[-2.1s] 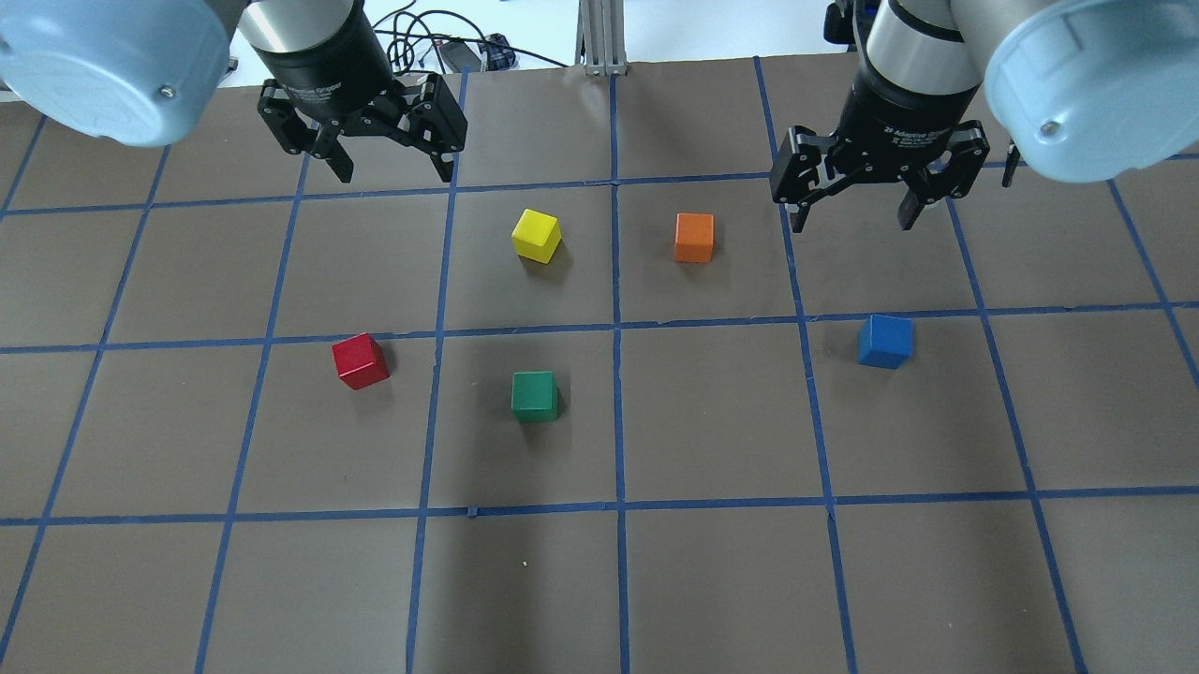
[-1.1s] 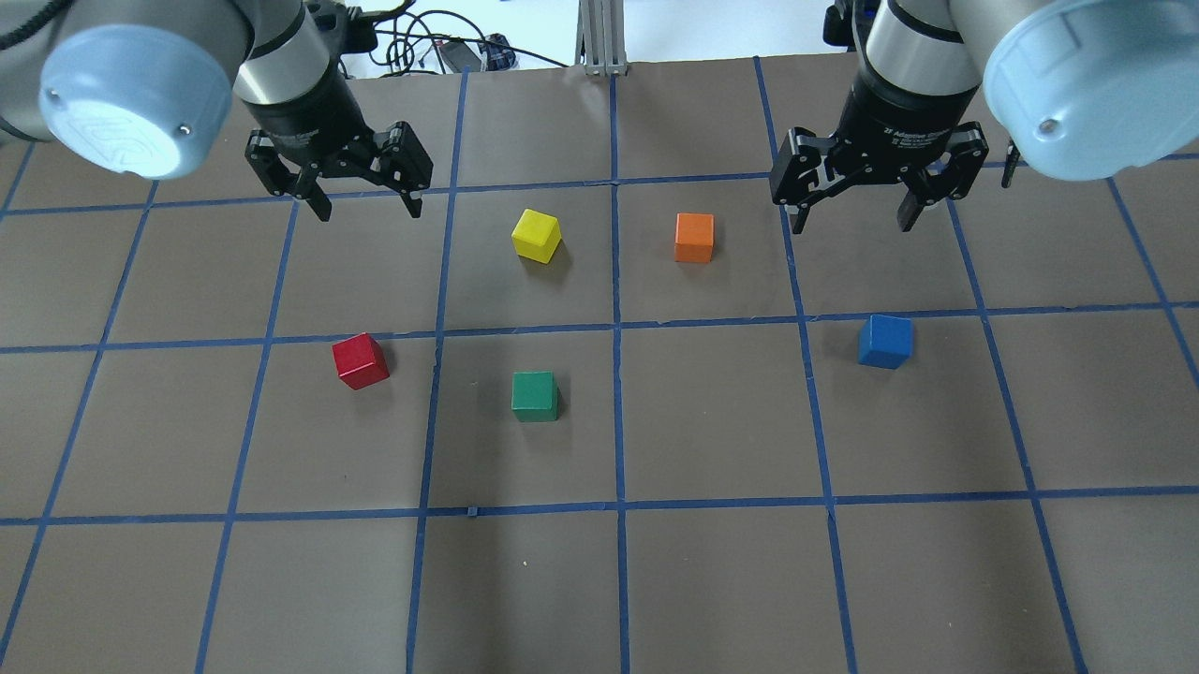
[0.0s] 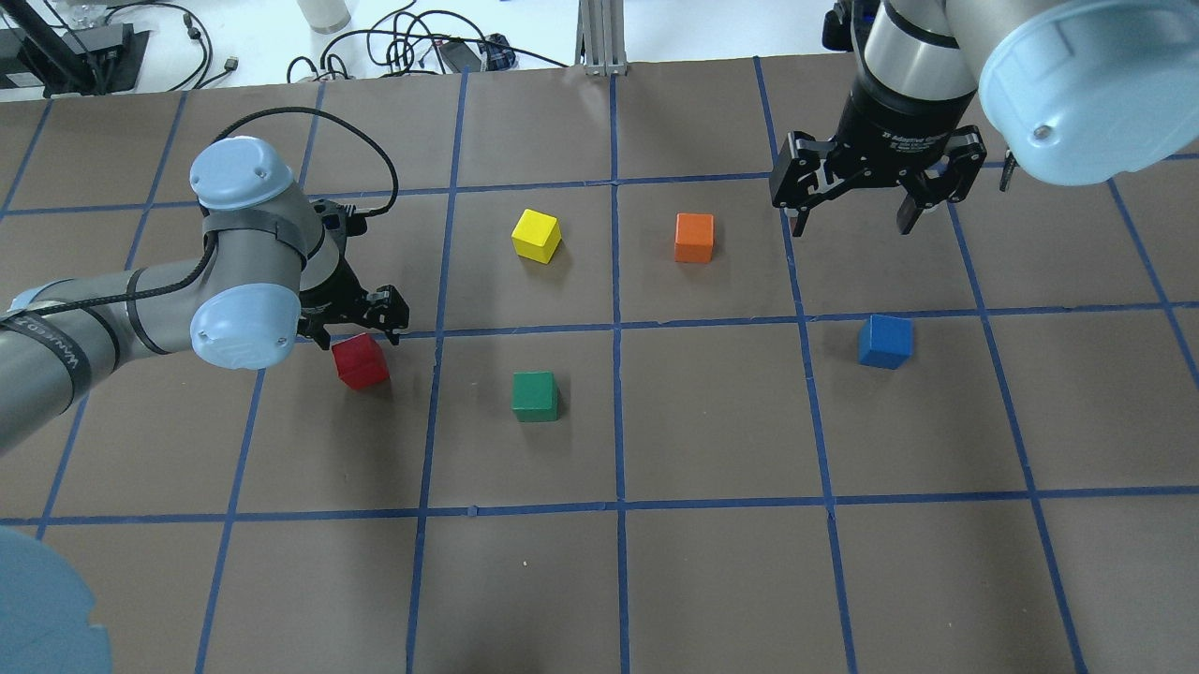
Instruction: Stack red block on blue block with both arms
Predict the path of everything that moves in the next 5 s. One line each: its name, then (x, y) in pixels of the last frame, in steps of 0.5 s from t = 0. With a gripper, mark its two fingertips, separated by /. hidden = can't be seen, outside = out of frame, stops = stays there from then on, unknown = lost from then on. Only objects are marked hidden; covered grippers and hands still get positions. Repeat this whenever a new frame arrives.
red block: (360, 361) (360, 361) (354, 352) (419, 305) (509, 266) (609, 321) (639, 351) (649, 363) stops
robot's left gripper: (328, 342)/(392, 337) (319, 360)/(381, 354) (335, 373)/(376, 370) (357, 285)/(399, 284) (494, 279)/(536, 279) (594, 339)/(637, 338) (619, 365)/(659, 367) (623, 370)/(669, 373) (580, 339)/(651, 342) (429, 260)/(510, 261) (300, 234)/(391, 232)
robot's right gripper: (799, 229)/(896, 227) (799, 229)/(896, 228) (799, 232)/(896, 231) (799, 234)/(896, 232) (802, 233)/(899, 231) (806, 232)/(904, 229) (807, 229)/(905, 226) (807, 230)/(905, 227) (799, 234)/(896, 233) (758, 281)/(849, 282) (678, 331)/(757, 334)

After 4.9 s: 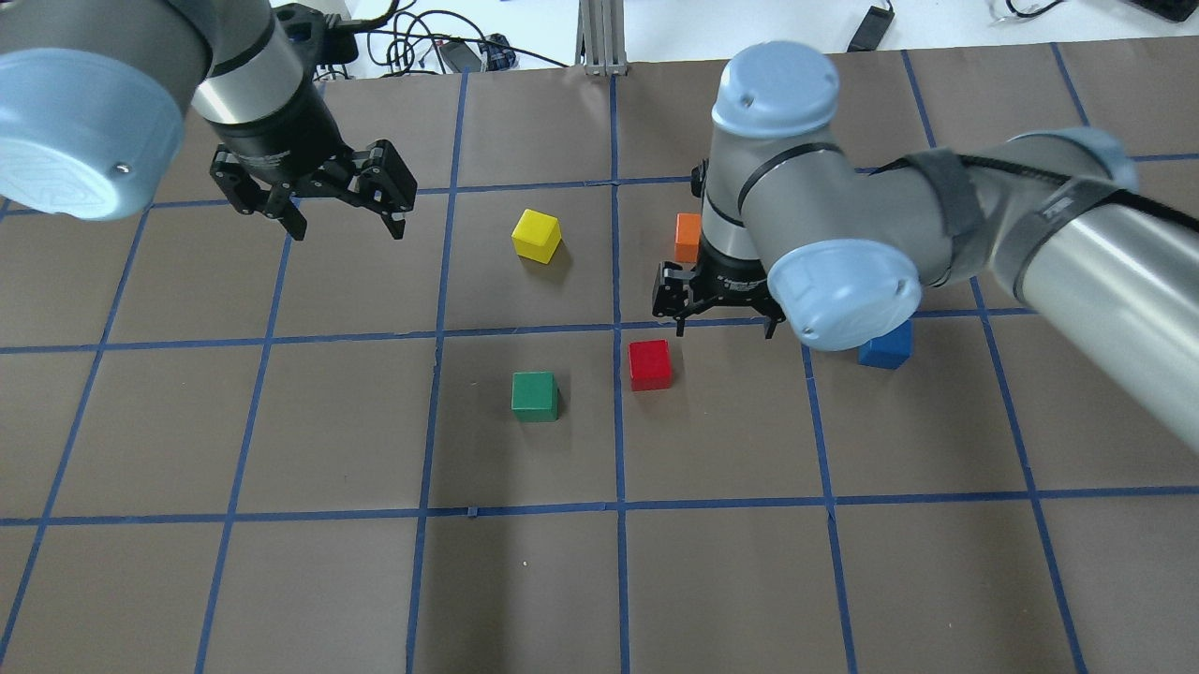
red block: (650, 365) (650, 365) (650, 365) (650, 365) (650, 365) (651, 364) (672, 336) (806, 296) (898, 302) (913, 317) (913, 320)
robot's left gripper: (308, 233)/(398, 232) (270, 242)/(366, 237) (280, 247)/(376, 239) (283, 251)/(378, 243) (284, 254)/(379, 246) (284, 254)/(379, 246) (284, 254)/(378, 247) (285, 258)/(380, 251) (288, 267)/(382, 261) (289, 258)/(382, 252) (287, 257)/(380, 251)
robot's right gripper: (686, 327)/(766, 330) (647, 351)/(720, 356) (638, 350)/(708, 356) (630, 356)/(698, 360) (619, 366)/(686, 370) (627, 375)/(672, 376) (649, 349)/(690, 350) (779, 303)/(825, 304) (874, 311)/(919, 311) (892, 328)/(936, 327) (890, 329)/(933, 330)

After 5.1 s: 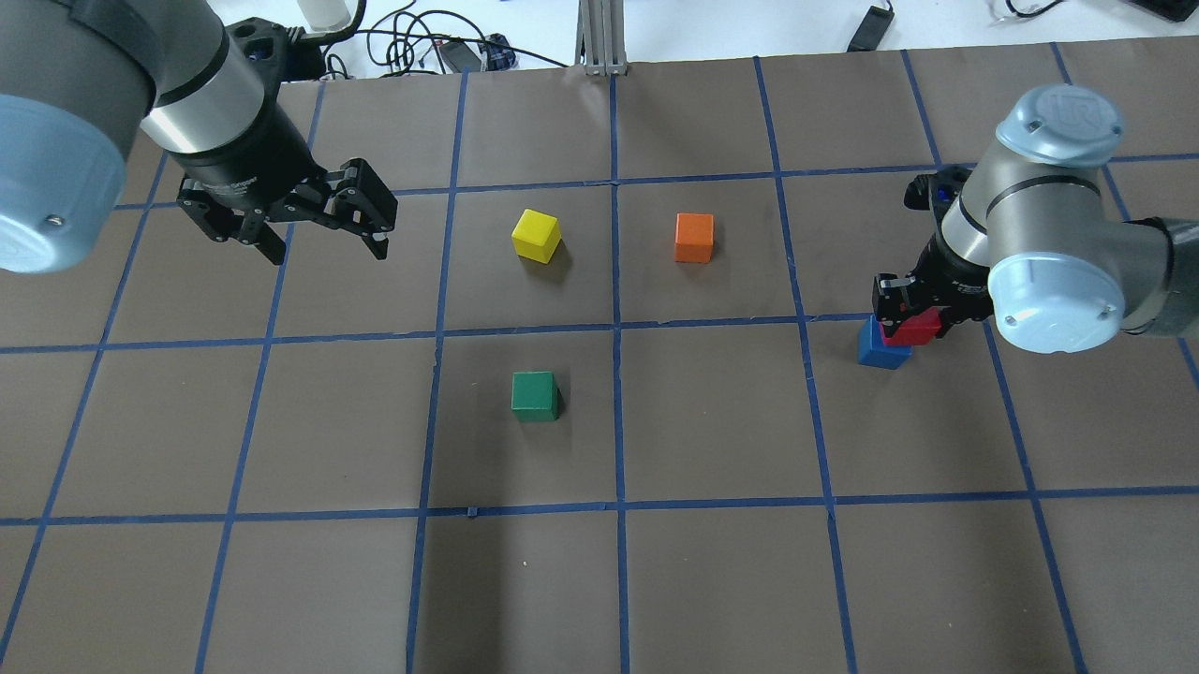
robot's right gripper: (889, 330)/(933, 330) (888, 329)/(931, 332) (888, 328)/(932, 333) (886, 328)/(930, 334) (879, 327)/(923, 335) (878, 319)/(921, 328) (878, 319)/(921, 328) (874, 322)/(918, 330) (874, 324)/(919, 331) (864, 323)/(934, 335) (886, 288)/(967, 301)

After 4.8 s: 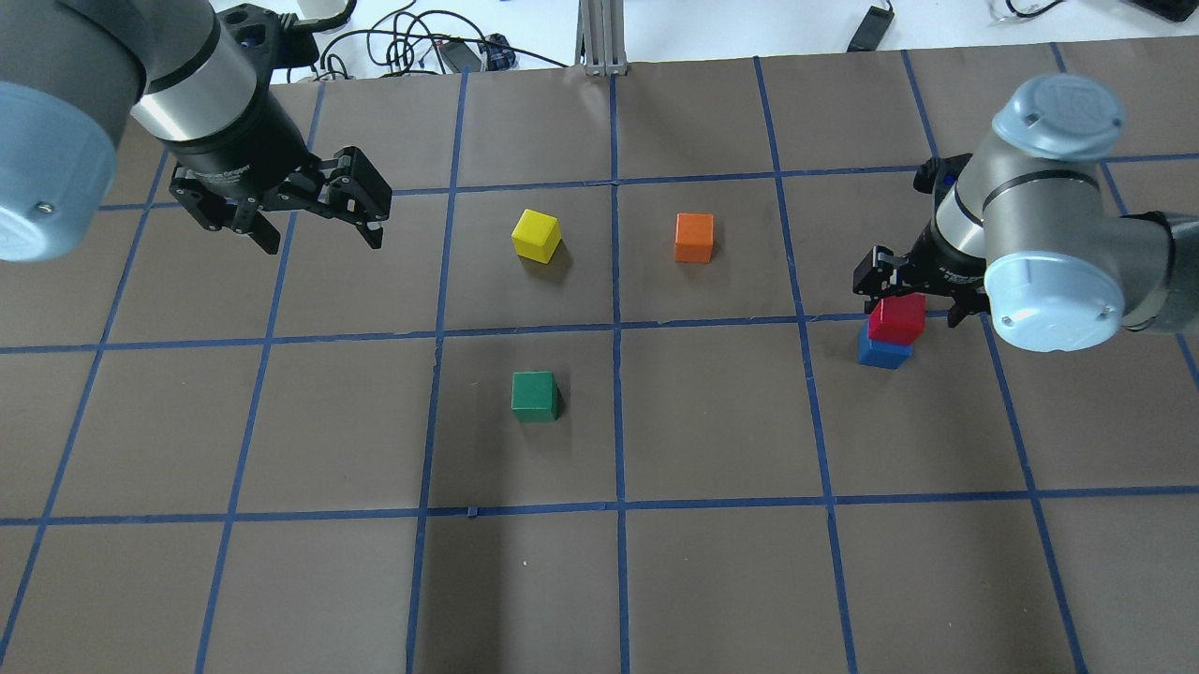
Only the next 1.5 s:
robot's left gripper: (281, 246)/(375, 240) (278, 233)/(373, 227) (291, 209)/(388, 205) (309, 205)/(406, 203)
robot's right gripper: (871, 307)/(947, 320) (892, 253)/(984, 264) (844, 215)/(946, 216) (827, 203)/(931, 205)

